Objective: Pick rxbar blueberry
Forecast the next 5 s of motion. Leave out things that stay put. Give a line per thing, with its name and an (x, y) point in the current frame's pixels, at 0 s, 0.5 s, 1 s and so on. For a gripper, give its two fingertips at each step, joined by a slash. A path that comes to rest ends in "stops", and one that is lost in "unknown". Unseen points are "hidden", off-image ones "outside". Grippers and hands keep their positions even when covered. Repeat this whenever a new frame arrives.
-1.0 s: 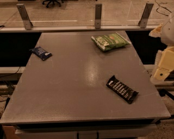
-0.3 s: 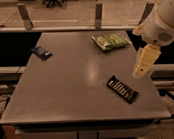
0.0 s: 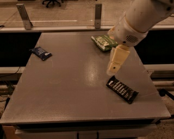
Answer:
robot gripper: (110, 74)/(108, 33) (89, 69)/(88, 28) (87, 68)/(88, 28) (69, 65)/(75, 29) (49, 62)/(58, 31) (40, 63)/(49, 34) (35, 64)/(45, 37) (35, 61)/(42, 45) (36, 59)/(39, 52) (37, 58)/(40, 52) (40, 55)/(43, 49)

